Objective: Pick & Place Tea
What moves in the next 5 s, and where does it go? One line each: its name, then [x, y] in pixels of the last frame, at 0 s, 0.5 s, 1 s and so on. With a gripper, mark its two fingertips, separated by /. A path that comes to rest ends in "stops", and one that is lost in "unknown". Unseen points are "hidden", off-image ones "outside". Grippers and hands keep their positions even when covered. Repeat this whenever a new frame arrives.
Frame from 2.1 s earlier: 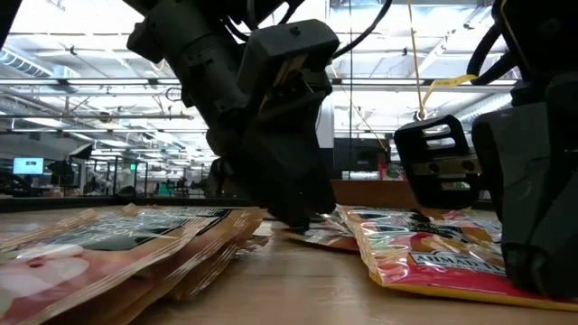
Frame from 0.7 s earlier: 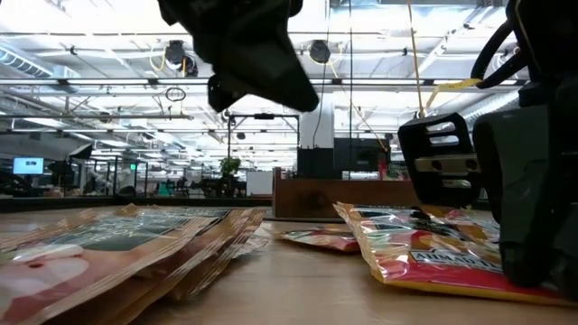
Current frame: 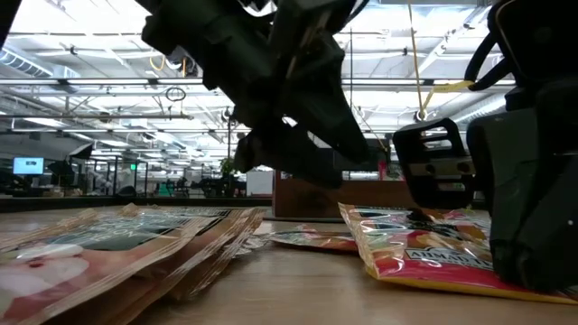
yellow mango tea packet: [405, 225] [405, 225] [404, 225] [398, 215] [366, 164] [331, 121] [325, 103] [329, 95] [335, 100] [341, 117] [348, 133]
yellow mango tea packet: [448, 255] [448, 255] [448, 255] [446, 254] [433, 252] [426, 251] stops
robot's left gripper: [343, 187]/[369, 162] [351, 228]/[377, 207] [379, 207]/[385, 202] [383, 199]/[384, 199] [353, 112]/[353, 112] [318, 74]/[318, 74] [316, 47]/[316, 47] [322, 46]/[322, 46] [323, 50]/[323, 49] outside [286, 43]/[284, 25]
robot's right gripper: outside outside outside outside [561, 235]/[462, 219] outside [374, 30]/[354, 50] [350, 62]/[334, 79] [344, 66]/[344, 66] [365, 70]/[365, 70] [359, 97]/[359, 97]

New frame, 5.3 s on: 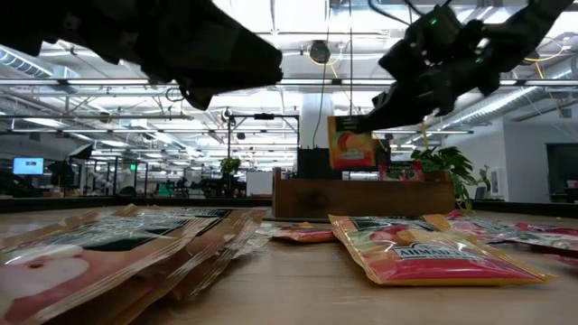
yellow mango tea packet: [351, 143] [351, 161] [351, 170] [353, 173] [354, 176] [353, 180] stops
tan vanilla apple tea packet: [182, 249] [182, 249] [182, 249] [182, 249] [182, 249] [182, 249] [182, 249] [182, 249] [182, 249] [189, 247] [205, 241]
tan vanilla apple tea packet: [68, 264] [68, 264] [68, 264] [68, 264] [68, 264] [68, 264] [68, 264] [68, 264] [68, 264] [76, 258] [107, 251]
tan vanilla apple tea packet: [140, 260] [140, 260] [140, 260] [140, 260] [140, 260] [140, 260] [140, 260] [140, 260] [140, 260] [145, 257] [165, 250]
robot's left gripper: [285, 74]/[284, 59] [284, 71]/[281, 57] [285, 68]/[283, 52] [292, 65]/[291, 49] [292, 64]/[292, 48] [262, 48]/[255, 18] outside outside outside outside outside
robot's right gripper: [353, 127]/[353, 127] [352, 147]/[352, 147] [357, 161]/[357, 161] [357, 161]/[357, 161] [357, 163]/[356, 164] [362, 110]/[357, 116] [438, 81]/[419, 88] [484, 56]/[456, 67] stops

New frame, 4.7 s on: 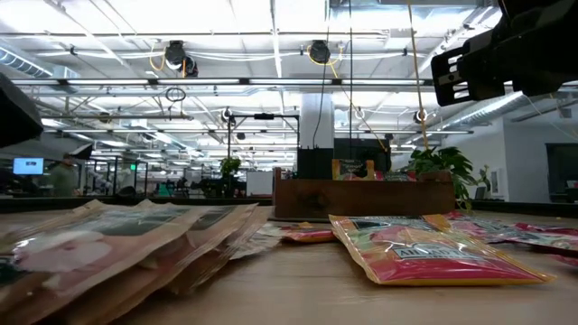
tan vanilla apple tea packet: [193, 246] [213, 237] [239, 227] [244, 226] [248, 226] [249, 225] [249, 219] [240, 197] [236, 144] [264, 122] [292, 99]
tan vanilla apple tea packet: [81, 255] [125, 248] [199, 235] [216, 232] [225, 230] [229, 229] [237, 224] [242, 215] [251, 200] [256, 214] [260, 228]
tan vanilla apple tea packet: [148, 255] [176, 246] [226, 231] [235, 229] [242, 227] [244, 227] [248, 223] [251, 213] [262, 200] [274, 219] [285, 238]
tan vanilla apple tea packet: hidden [14, 293] [104, 274] [122, 272] [132, 270] [137, 270] [146, 269] [147, 270] [149, 275] stops
robot's left gripper: outside outside outside outside outside outside outside outside outside [160, 318]/outside [178, 297]/outside
robot's right gripper: [485, 53]/[457, 64] [485, 55]/[456, 66] [459, 63]/[433, 76] [317, 129]/[307, 141] [295, 167]/[291, 180] [295, 197]/[292, 209] [270, 197]/[266, 210] [263, 180]/[262, 180] [267, 124]/[267, 124] [297, 63]/[297, 63] [310, 91]/[310, 91]

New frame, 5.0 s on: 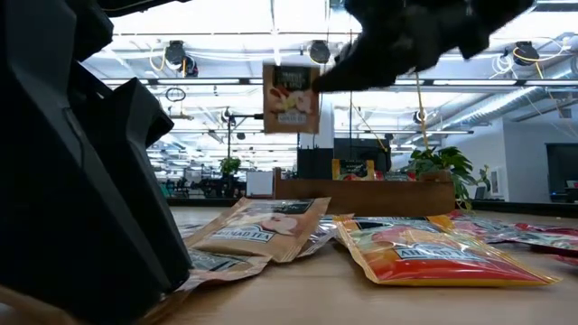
tan vanilla apple tea packet: [292, 99] [299, 140] [301, 166] [303, 181] stops
robot's left gripper: [178, 297]/outside [195, 284]/[173, 309] [200, 281]/[178, 304] [201, 279]/[180, 302] [233, 122]/[219, 96] [371, 59]/[390, 27] [425, 153]/[444, 136] [419, 171]/[438, 158] [384, 196]/[427, 170] [391, 222]/[431, 201] [403, 230]/[444, 208]
robot's right gripper: [310, 91]/[310, 91] [317, 133]/[317, 133] [314, 158]/[314, 158] [312, 160]/[313, 160] [344, 105]/[339, 108] [505, 114]/[501, 114] [553, 154]/[551, 154] [507, 170]/[507, 170] [498, 187]/[495, 187] [479, 208]/[479, 208] [466, 227]/[466, 227]

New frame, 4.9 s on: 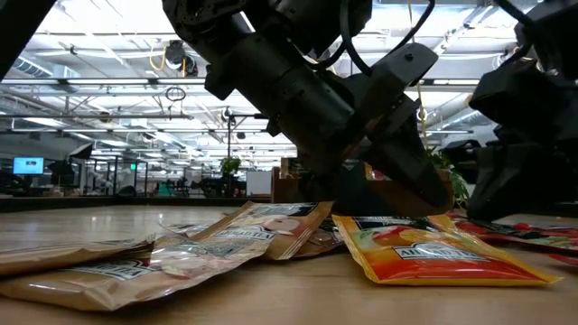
yellow mango tea packet: [430, 251] [430, 251] [430, 251] [430, 251] [433, 252] [433, 252] [440, 256] stops
red strawberry tea packet: [475, 225] [462, 226] [459, 225] [457, 225] [435, 221] [426, 210] [427, 115] [426, 70] [422, 64] [410, 66] [407, 68]
robot's left gripper: [403, 230]/[444, 208] [404, 231]/[447, 208] [405, 233]/[451, 208] [410, 233]/[458, 207] [412, 226]/[451, 208] [431, 212]/[434, 211] [432, 85]/[434, 84] [425, 38]/[426, 37] [420, 48]/[422, 48] [409, 53]/[411, 53] [410, 53]/[411, 53]
robot's right gripper: [466, 224]/[466, 224] [445, 231]/[445, 231] [443, 180]/[443, 180] [478, 237]/[478, 237] [449, 249]/[449, 249] [450, 206]/[450, 206] [502, 12]/[491, 19] [468, 56]/[438, 80] [463, 44]/[431, 72] [456, 59]/[428, 86] [433, 79]/[429, 82]

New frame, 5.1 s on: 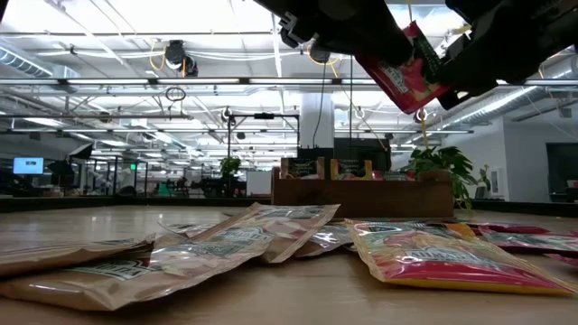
red strawberry tea packet: [406, 69] [412, 107] [411, 121] [402, 128] [403, 163] [405, 172] [403, 179] [398, 187] [396, 190] hidden hidden
robot's left gripper: [409, 54]/[410, 54] [380, 43]/[396, 38] [332, 104]/[343, 91] [324, 94]/[327, 88] [316, 107]/[320, 99] [315, 109]/[319, 101] [315, 108]/[319, 101] [315, 108]/[319, 101] [330, 62]/[332, 37] [419, 94]/[436, 65] [420, 133]/[442, 107]
robot's right gripper: [430, 81]/[429, 82] [428, 120]/[428, 120] [438, 128]/[438, 128] [412, 110]/[412, 110] [417, 159]/[417, 159] [412, 160]/[412, 160] [410, 168]/[409, 167] [409, 162]/[404, 156] [416, 102]/[402, 116] [483, 121]/[456, 151] [508, 210]/[474, 236]

